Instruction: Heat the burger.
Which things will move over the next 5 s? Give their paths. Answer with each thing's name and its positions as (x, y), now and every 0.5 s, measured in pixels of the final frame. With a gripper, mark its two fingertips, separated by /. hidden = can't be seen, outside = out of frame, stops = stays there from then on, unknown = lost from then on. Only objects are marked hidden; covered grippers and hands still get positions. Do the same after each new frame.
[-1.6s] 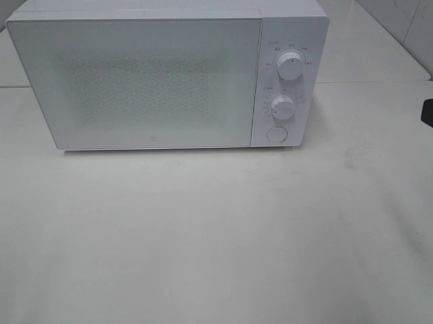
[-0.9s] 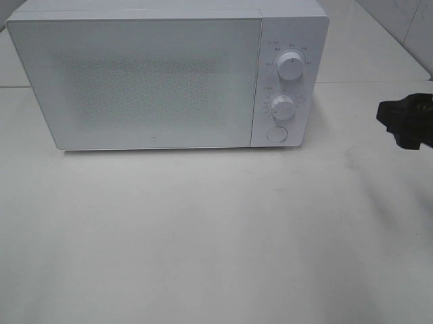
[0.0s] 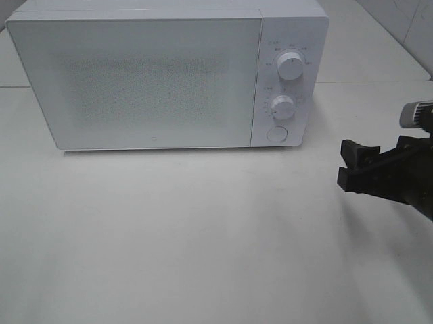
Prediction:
right gripper: (342, 150)/(346, 141) (306, 152)/(310, 144) (270, 155)/(274, 148) (271, 153)/(274, 151) (280, 150)/(283, 155) (283, 143)/(284, 151) (280, 137)/(281, 144) (278, 134)/(279, 141) (277, 133)/(278, 140) stops

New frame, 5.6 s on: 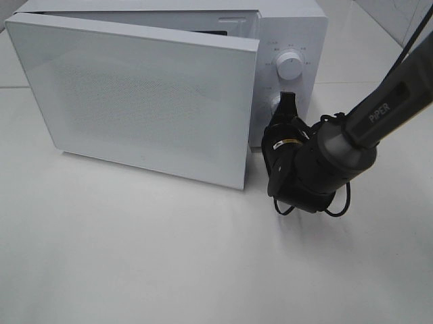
white microwave door: (136, 99) (105, 132) (91, 144) stops
right gripper: (275, 130)/(275, 136) (275, 130)/(275, 136) (274, 131)/(275, 137) (274, 134)/(276, 140) (272, 136)/(276, 140) (274, 150)/(288, 148) (283, 178)/(309, 170) (284, 186)/(311, 176) (278, 180)/(300, 171) (256, 161)/(273, 151) (221, 137)/(231, 132)

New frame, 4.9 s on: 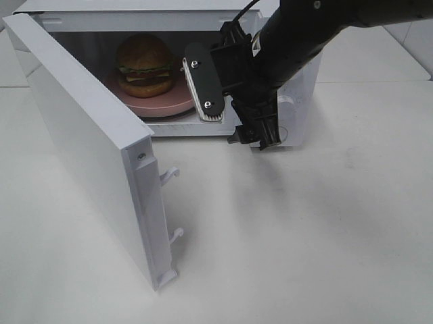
pink plate: (156, 86) (156, 86) (156, 86) (156, 86) (156, 86) (157, 86) (160, 86) (163, 97) (161, 103) (159, 105) (174, 112)
burger: (145, 65) (145, 65) (145, 65) (145, 65) (145, 65) (146, 65) (148, 67) (149, 77) (148, 82) (146, 86) (159, 90)
right gripper: (229, 140)/(241, 131) (192, 124)/(192, 138) (173, 112)/(175, 132) (166, 107)/(168, 129) (171, 102)/(174, 123) (171, 104)/(173, 114) (170, 105)/(173, 112) (180, 114)/(182, 122) (186, 116)/(188, 124) (191, 119)/(193, 127) (209, 129)/(211, 137)

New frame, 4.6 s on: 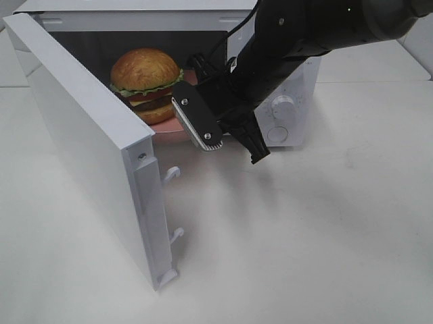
pink plate: (160, 107) (179, 113) (198, 120) (223, 126) (256, 132) (306, 147) (373, 160) (428, 151) (432, 128) hidden hidden
burger: (146, 87) (164, 91) (182, 96) (205, 98) (234, 99) (279, 109) (343, 117) (405, 109) (432, 91) hidden hidden
right gripper: (194, 122)/(196, 129) (215, 132)/(217, 140) (236, 142)/(239, 150) (263, 155)/(267, 165) (295, 171)/(302, 184) (346, 195)/(355, 211) (394, 215)/(403, 232) outside outside outside outside

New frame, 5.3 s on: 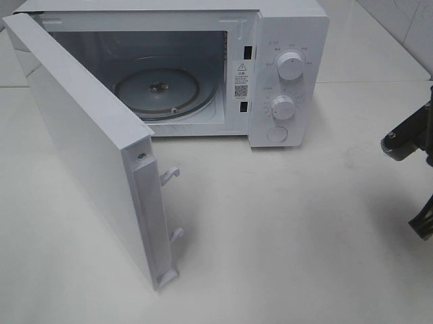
right gripper: (432, 209)/(432, 222) (432, 218)/(431, 232) (421, 235)/(415, 249) (414, 247)/(405, 261) (416, 244)/(401, 258) (425, 227)/(404, 237) (432, 212)/(411, 220) (428, 209)/(419, 219) (417, 211)/(430, 230) outside outside

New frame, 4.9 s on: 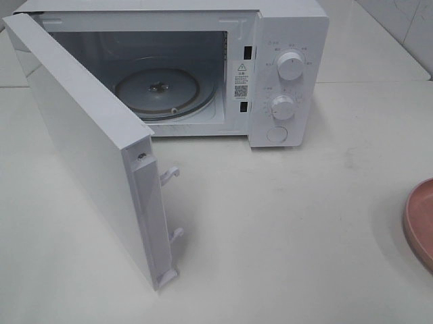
white microwave door: (91, 144) (91, 144) (91, 144) (91, 144) (91, 144) (91, 144) (91, 144) (91, 144) (91, 144) (91, 144) (110, 131)
left gripper: outside outside outside outside outside outside outside outside outside (4, 131)/(9, 145) (63, 111)/(66, 123)

